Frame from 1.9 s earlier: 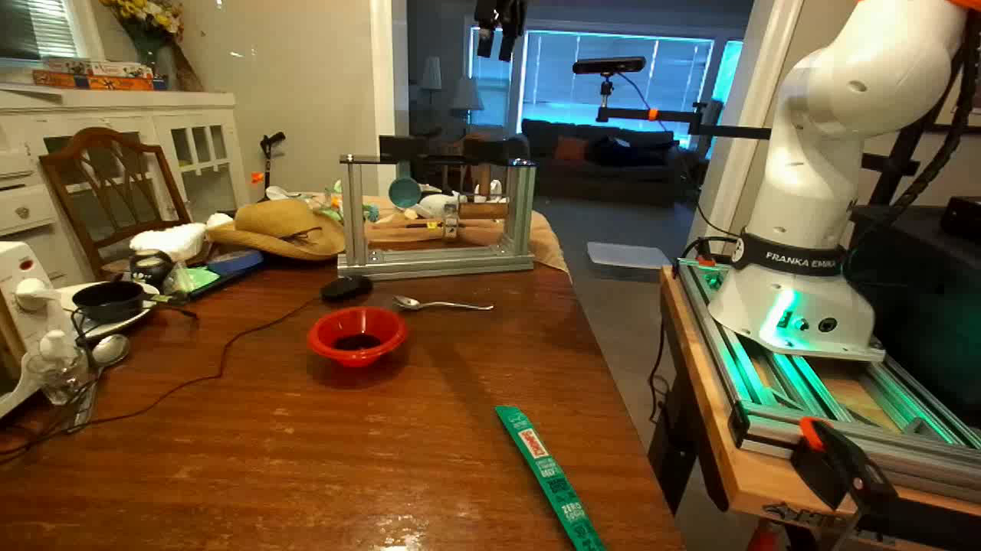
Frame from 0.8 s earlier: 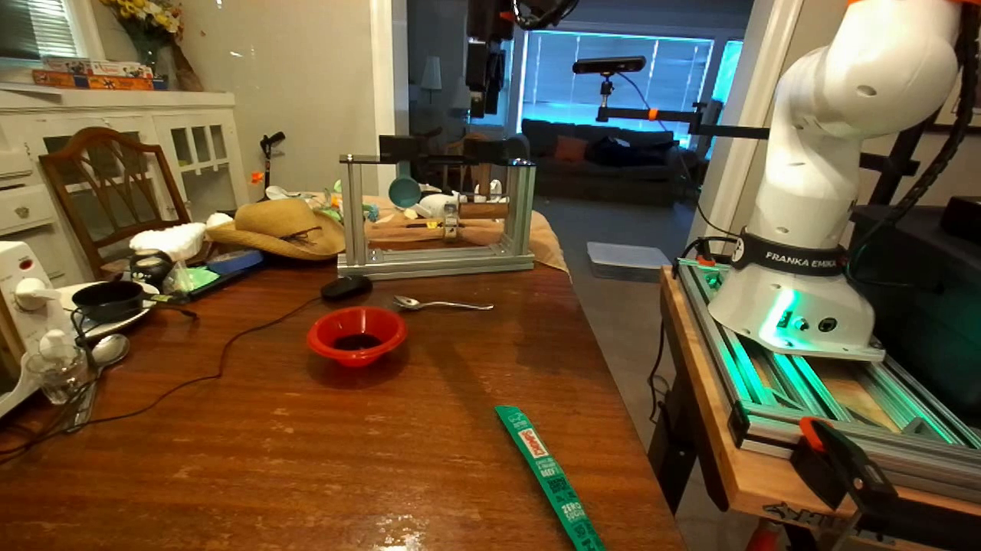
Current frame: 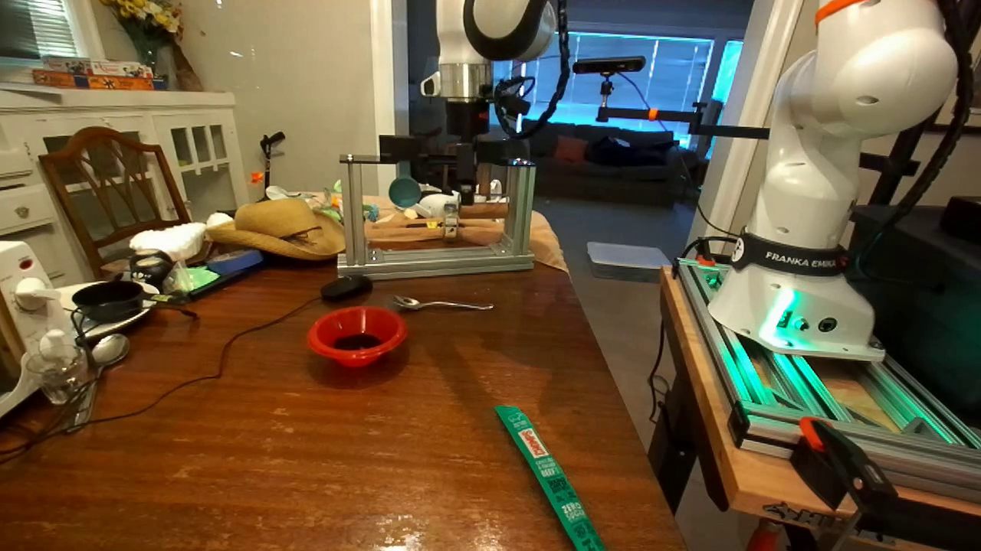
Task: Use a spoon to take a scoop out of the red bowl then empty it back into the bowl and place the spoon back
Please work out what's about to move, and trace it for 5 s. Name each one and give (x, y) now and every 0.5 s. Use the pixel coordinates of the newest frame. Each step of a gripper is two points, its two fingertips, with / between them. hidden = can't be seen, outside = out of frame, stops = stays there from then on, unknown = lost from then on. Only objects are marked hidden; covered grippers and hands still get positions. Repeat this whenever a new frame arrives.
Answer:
gripper: (471, 193)/(468, 205) (465, 224)/(463, 239) (465, 229)/(464, 244) (461, 249)/(462, 266) (443, 262)/(445, 282) (438, 282)/(442, 301) (437, 283)/(441, 301) (427, 273)/(430, 292) (428, 271)/(430, 291) (435, 275)/(437, 294) (442, 280)/(443, 300)

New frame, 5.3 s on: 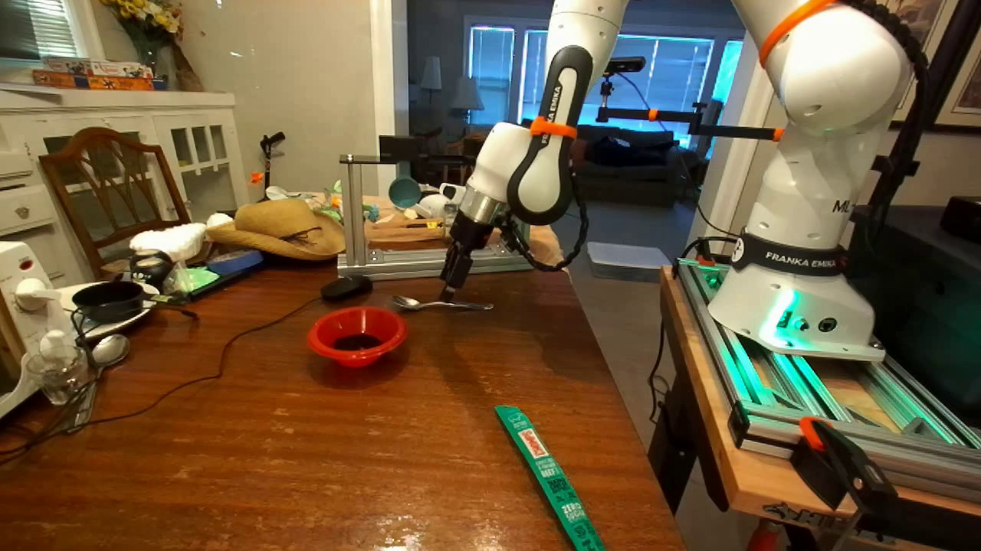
metal spoon: (440, 305) (440, 305) (440, 305) (440, 305) (440, 305) (440, 305) (440, 303) (439, 293) (438, 283) (437, 267) (437, 252)
gripper: (443, 281)/(444, 301) (444, 285)/(445, 305) (442, 292)/(443, 307) (441, 293)/(442, 308) (440, 296)/(441, 308) (439, 301)/(439, 308) (439, 303)/(439, 306) (438, 304)/(438, 306) (432, 296)/(433, 298) (437, 268)/(438, 271) (438, 247)/(441, 251)

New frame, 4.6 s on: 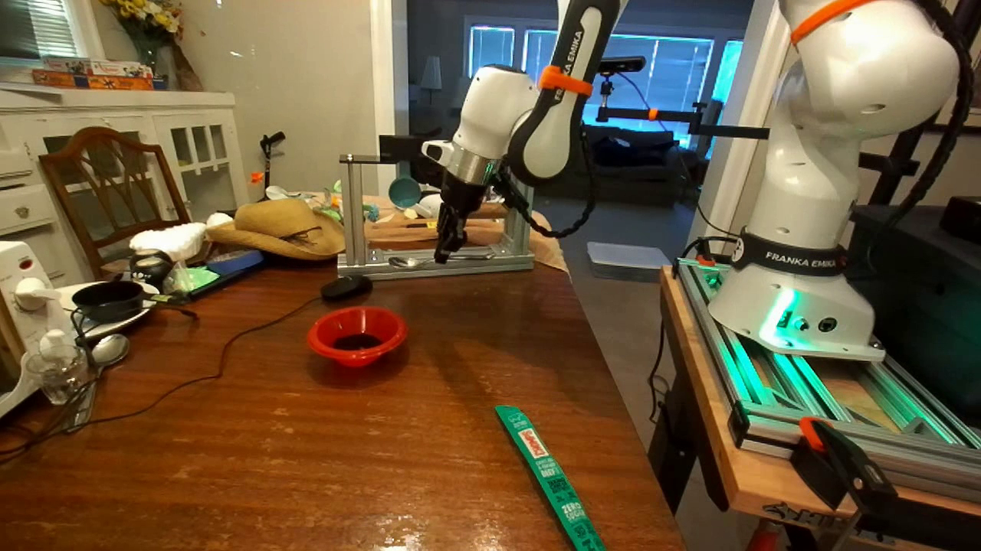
metal spoon: (437, 259) (435, 252) (406, 263) (400, 272) (395, 280) (390, 288) (388, 290) (379, 290) (375, 293) (379, 302) (380, 309)
gripper: (438, 260)/(439, 263) (437, 250)/(440, 254) (409, 257)/(413, 261) (393, 259)/(398, 263) (394, 267)/(399, 271) (396, 277)/(401, 281) (392, 276)/(397, 280) (379, 276)/(385, 279) (375, 273)/(381, 275) (381, 282)/(387, 283) (380, 292)/(386, 294)

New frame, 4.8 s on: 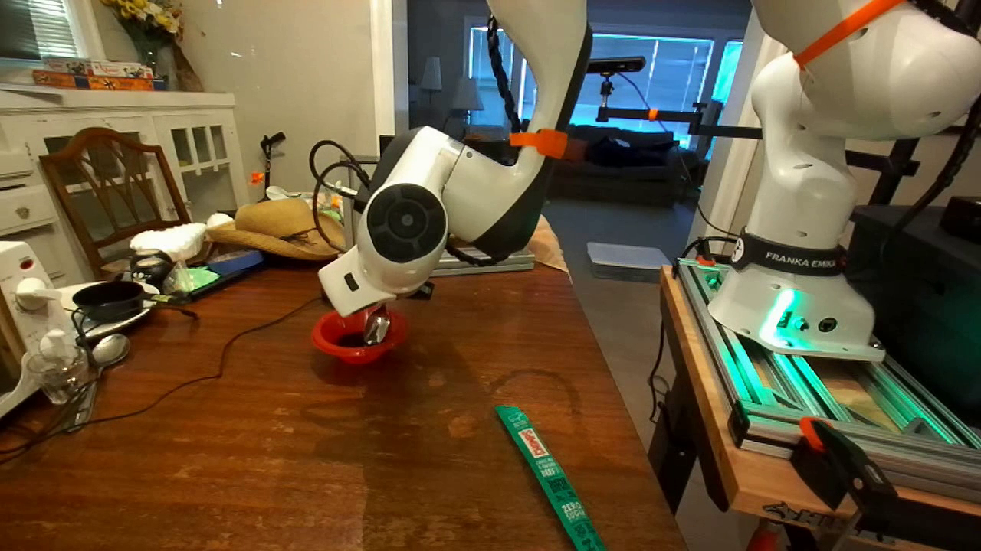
metal spoon: (382, 308) (378, 311) (375, 314) (374, 323) (374, 329) (370, 334) (364, 336) (361, 336) (359, 333) (362, 318) (363, 312)
red bowl: (360, 334) (356, 336) (352, 338) (353, 340) (354, 342) (349, 348) (334, 357) stops
gripper: (382, 289)/(388, 290) (375, 294)/(382, 296) (372, 301)/(378, 302) (372, 313)/(378, 315) (371, 321)/(377, 322) (368, 327)/(374, 328) (362, 327)/(368, 329) (361, 323)/(367, 326) (356, 325)/(362, 328) (365, 313)/(370, 316) (367, 308)/(372, 312)

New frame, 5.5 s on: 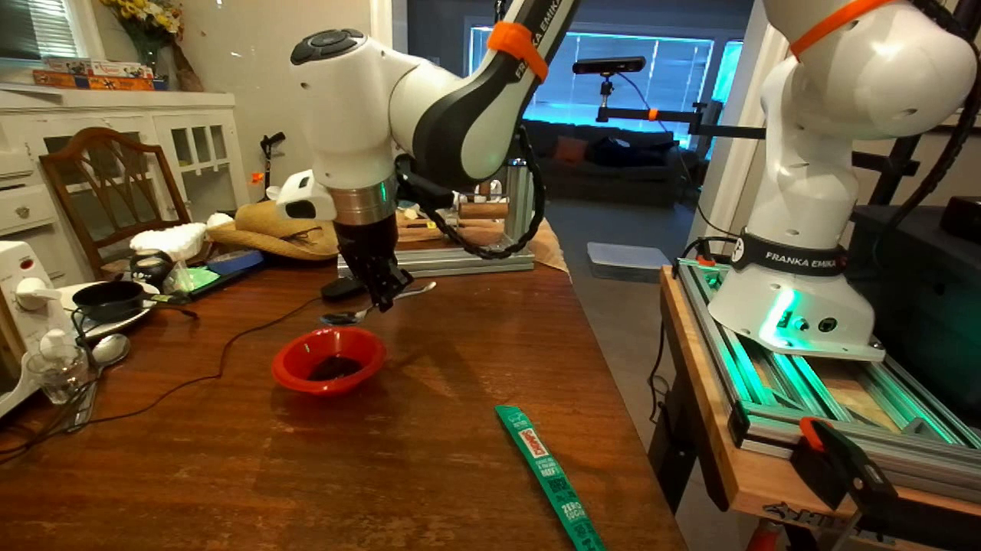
metal spoon: (374, 308) (378, 299) (383, 291) (386, 285) (384, 291) (365, 297) (348, 298) (353, 309) hidden hidden hidden
gripper: (379, 304)/(384, 307) (387, 297)/(391, 300) (387, 297)/(391, 301) (390, 281)/(394, 285) (393, 287)/(397, 291) (372, 292)/(376, 297) (343, 279)/(346, 285) (365, 287)/(369, 294) (367, 268)/(370, 275) (363, 260)/(365, 267) (364, 270)/(366, 277)

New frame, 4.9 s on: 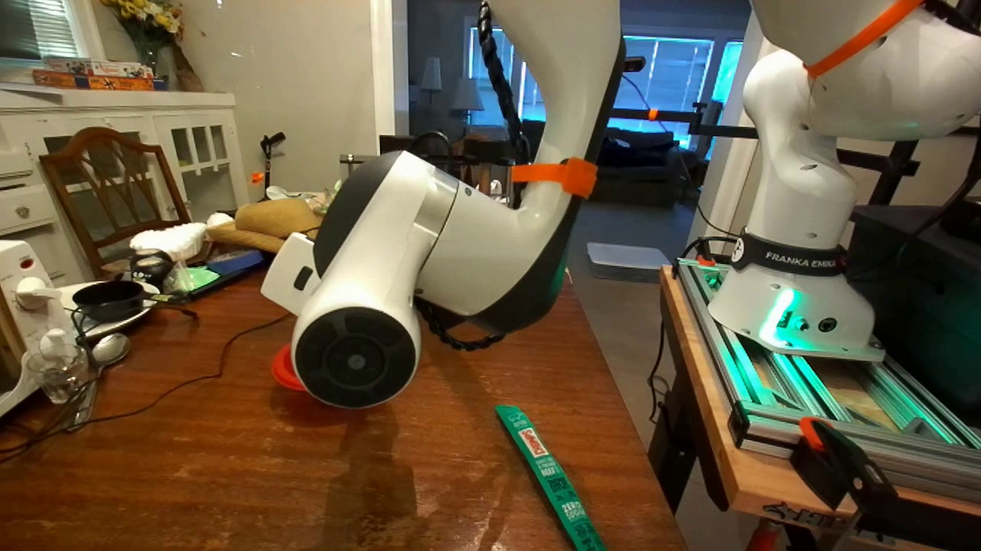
gripper: (363, 268)/(366, 275) (363, 266)/(365, 273) (365, 265)/(367, 272) (361, 274)/(364, 281) (356, 266)/(358, 273) (350, 273)/(353, 279) (353, 274)/(357, 280) (362, 252)/(366, 258) (369, 239)/(372, 246) (388, 239)/(390, 245) (396, 248)/(398, 254)

